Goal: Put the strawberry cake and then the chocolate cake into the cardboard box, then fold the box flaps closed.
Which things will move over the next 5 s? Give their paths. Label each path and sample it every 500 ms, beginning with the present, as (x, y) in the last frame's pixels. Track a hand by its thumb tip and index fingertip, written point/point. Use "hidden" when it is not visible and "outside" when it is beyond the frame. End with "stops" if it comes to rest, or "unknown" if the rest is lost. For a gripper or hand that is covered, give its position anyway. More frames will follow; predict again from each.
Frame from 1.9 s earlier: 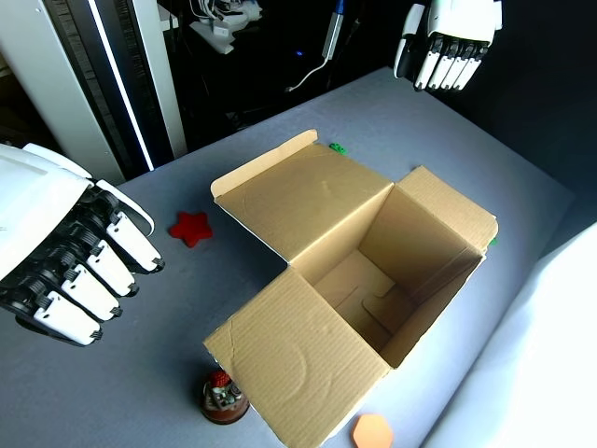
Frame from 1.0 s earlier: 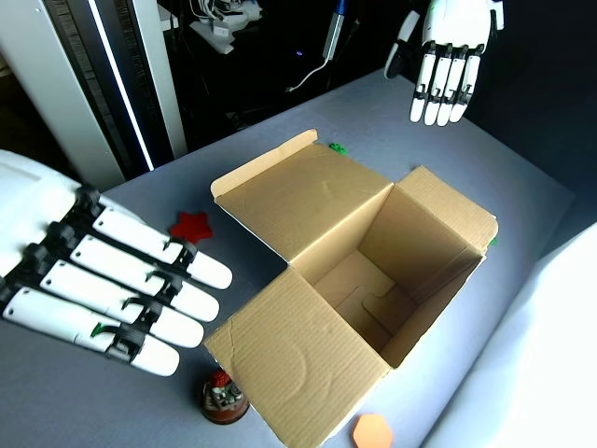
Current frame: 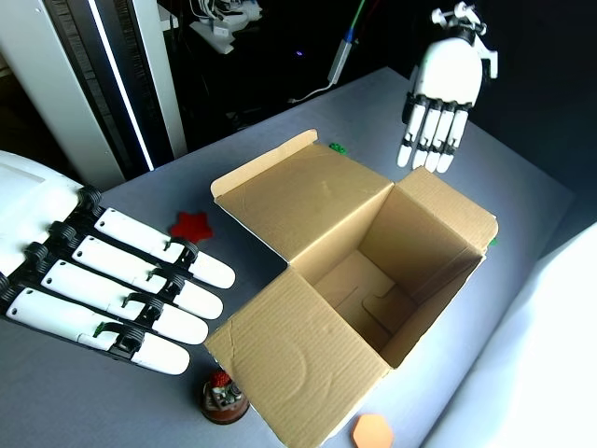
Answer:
left robot hand: (142, 246)/(233, 280) (142, 247)/(232, 281) (135, 261)/(228, 296) (137, 259)/(230, 294) (140, 256)/(234, 289) stops
right robot hand: (407, 121)/(401, 165) (413, 146)/(410, 185) (411, 166)/(416, 203) (415, 186)/(419, 216) (420, 200)/(421, 226) (419, 207)/(420, 229) (418, 211)/(418, 230) (420, 213)/(419, 230) (421, 207)/(419, 223) (433, 185)/(432, 200) (445, 161)/(439, 178)

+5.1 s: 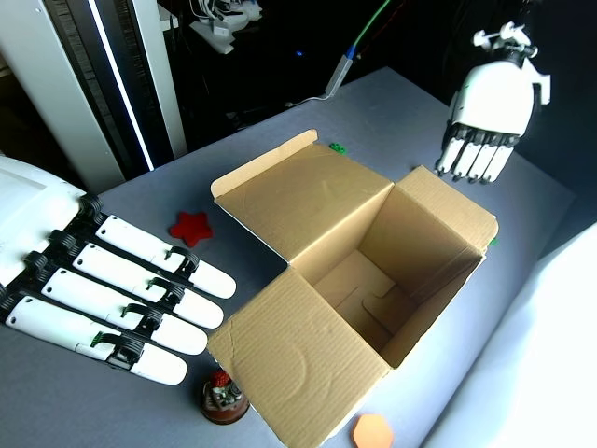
cream strawberry cake with red stripes: hidden hidden hidden hidden hidden (441, 215) (436, 220) (426, 226) (411, 240) (388, 282) (393, 292)
left robot hand: (142, 256)/(234, 289) (140, 257)/(232, 291) (138, 259)/(230, 294) (132, 270)/(221, 313) (124, 287)/(208, 343) (119, 303)/(198, 371) (123, 311)/(201, 382) (121, 313)/(198, 386) (118, 315)/(193, 390) (122, 314)/(196, 388) (117, 327)/(188, 408)
right robot hand: (447, 157)/(439, 174) (463, 148)/(457, 166) (459, 154)/(445, 173) (442, 172)/(420, 193) (427, 192)/(401, 214) (413, 207)/(385, 231) (405, 208)/(374, 233) (389, 212)/(357, 238) (383, 217)/(350, 246) (388, 217)/(353, 270) (429, 183)/(409, 259)

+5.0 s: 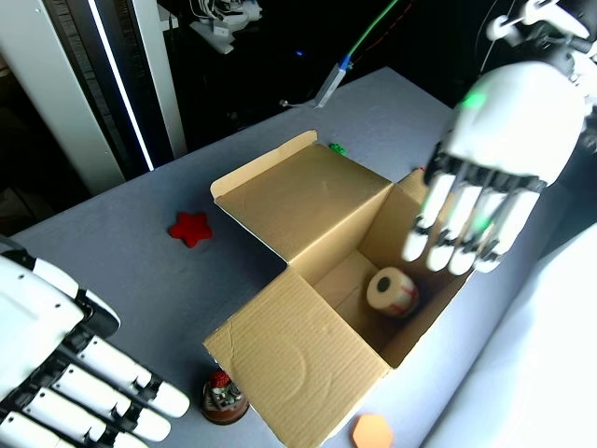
brown chocolate cake: (224, 397) (224, 397) (224, 397) hidden hidden hidden hidden hidden (133, 437) hidden hidden
left robot hand: (117, 327)/(188, 408) (144, 342)/(214, 422) (184, 351)/(252, 417) (210, 358)/(263, 430) (215, 361)/(269, 435) (218, 362)/(262, 422) (217, 363)/(241, 400) (186, 382)/(213, 417) (171, 395)/(217, 427) (245, 337)/(321, 358) (353, 246)/(402, 252)
right robot hand: (429, 183)/(409, 259) (449, 145)/(440, 208) (423, 118)/(424, 175) (383, 103)/(402, 165) (371, 107)/(401, 172) (368, 119)/(401, 181) (378, 129)/(416, 186) (382, 130)/(422, 187) (378, 131)/(417, 188) (375, 139)/(413, 193) (373, 147)/(414, 198)

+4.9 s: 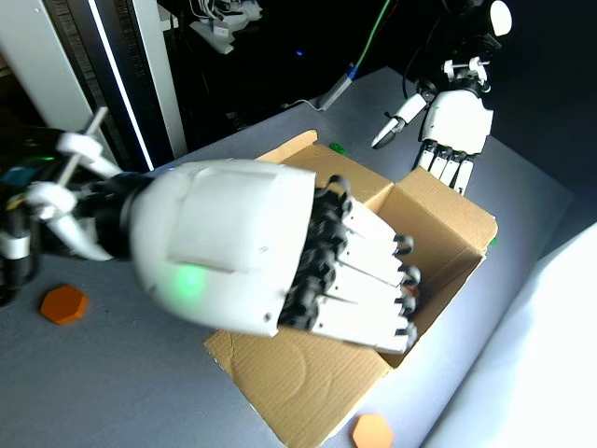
left robot hand: (350, 247)/(401, 254) (364, 243)/(406, 245) (352, 222)/(441, 242) (340, 201)/(476, 240) (291, 240)/(391, 367) (220, 321)/(268, 440) (205, 328)/(230, 446) (196, 327)/(225, 446) (197, 309)/(231, 397) (220, 287)/(250, 369) (239, 246)/(282, 326)
right robot hand: (373, 147)/(414, 198) (373, 147)/(414, 198) (382, 146)/(426, 197) (392, 145)/(438, 196) (420, 129)/(478, 192) (441, 129)/(501, 193) (415, 143)/(460, 199) (407, 147)/(454, 200) (417, 142)/(474, 203) (387, 147)/(423, 223) (384, 151)/(417, 227)

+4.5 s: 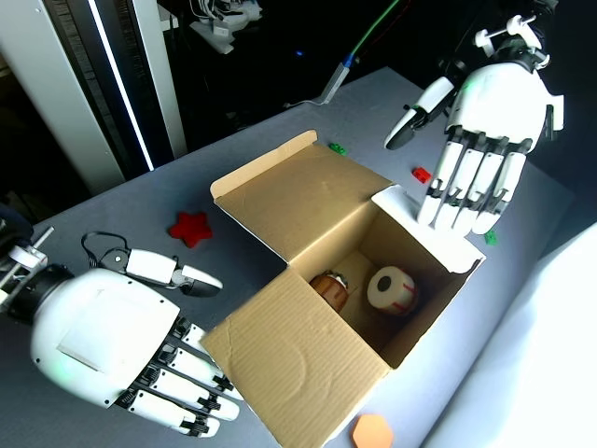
cardboard box: (352, 284) (355, 276) (357, 269) (359, 264) (359, 264) (359, 264) (359, 264) (359, 264) (358, 256) (364, 260) (374, 274)
left robot hand: (220, 287)/(250, 369) (239, 246)/(282, 326) (258, 205)/(314, 283) (269, 180)/(334, 256) (268, 181)/(335, 253) (266, 181)/(337, 250) (236, 192)/(297, 286) (185, 207)/(235, 329) (178, 202)/(227, 325) (181, 197)/(232, 317) (183, 194)/(236, 311)
right robot hand: (387, 147)/(423, 223) (384, 151)/(417, 227) (380, 155)/(411, 231) (377, 153)/(406, 228) (376, 143)/(402, 214) (375, 134)/(397, 200) (354, 131)/(376, 187) (319, 135)/(340, 177) (312, 119)/(338, 165) (333, 126)/(364, 186) (366, 153)/(404, 230)

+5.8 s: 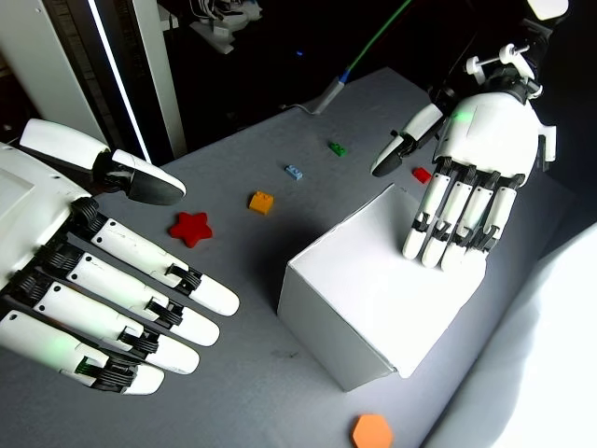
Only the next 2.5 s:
left robot hand: (184, 192)/(237, 308) (185, 192)/(238, 308) (188, 185)/(233, 301) (177, 214)/(176, 279) (171, 224)/(155, 257) (174, 219)/(160, 250)
right robot hand: (373, 175)/(409, 258) (375, 133)/(404, 205) (356, 100)/(378, 164) (337, 88)/(350, 125) (333, 79)/(344, 98) (350, 83)/(361, 99)

